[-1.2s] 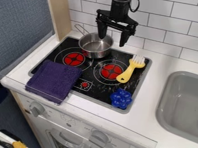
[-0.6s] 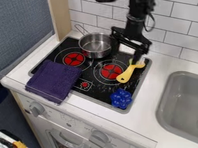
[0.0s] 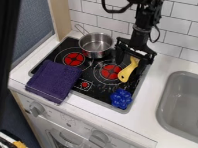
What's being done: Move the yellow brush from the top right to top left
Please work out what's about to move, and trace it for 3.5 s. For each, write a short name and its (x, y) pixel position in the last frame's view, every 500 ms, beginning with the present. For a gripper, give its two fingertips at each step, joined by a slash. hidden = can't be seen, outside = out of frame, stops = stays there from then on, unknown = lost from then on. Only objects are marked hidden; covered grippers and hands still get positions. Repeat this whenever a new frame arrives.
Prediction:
yellow brush: (131, 67) (129, 66) (129, 64) (114, 57) (71, 39) (55, 41) (58, 45) (61, 47)
black robot gripper: (118, 64)/(138, 74) (121, 67)/(138, 76) (123, 68)/(135, 73) (109, 59)/(119, 64) (66, 43)/(76, 46) (50, 45)/(59, 49) (53, 48)/(63, 53) (55, 50)/(67, 55)

